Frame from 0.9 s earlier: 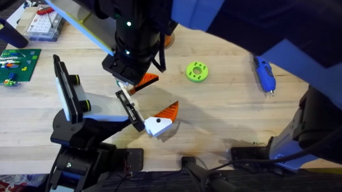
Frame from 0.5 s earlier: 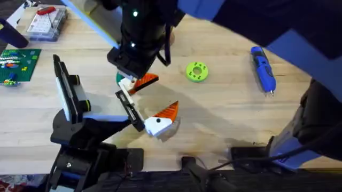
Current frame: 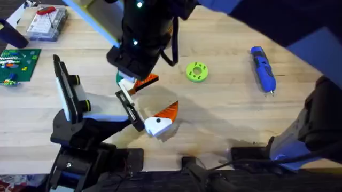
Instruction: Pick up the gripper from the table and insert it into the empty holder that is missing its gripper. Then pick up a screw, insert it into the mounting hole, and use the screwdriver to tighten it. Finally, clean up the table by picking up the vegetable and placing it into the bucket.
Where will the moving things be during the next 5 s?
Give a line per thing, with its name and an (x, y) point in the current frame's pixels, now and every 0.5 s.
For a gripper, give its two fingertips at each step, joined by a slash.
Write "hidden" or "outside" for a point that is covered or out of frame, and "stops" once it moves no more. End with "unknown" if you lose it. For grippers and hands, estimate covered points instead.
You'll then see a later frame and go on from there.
right gripper: (122, 65)/(128, 78) (121, 70)/(127, 82) (121, 70)/(127, 83) (121, 71)/(127, 83) (121, 71)/(127, 83) (121, 71)/(127, 83) (121, 71)/(127, 84) (121, 71)/(127, 84) (121, 72)/(127, 84) (121, 72)/(127, 85) (120, 75)/(125, 90)

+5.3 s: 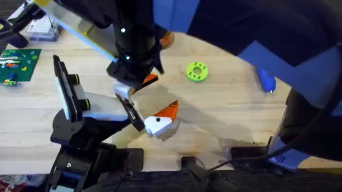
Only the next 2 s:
left gripper: (158, 77)/(178, 100) (158, 77)/(178, 100) (161, 80)/(175, 96) (164, 84)/(171, 93) (167, 87)/(168, 89)
right gripper: (119, 77)/(125, 93) (115, 77)/(123, 95) (126, 66)/(134, 88) (138, 55)/(144, 80) (149, 45)/(155, 73)

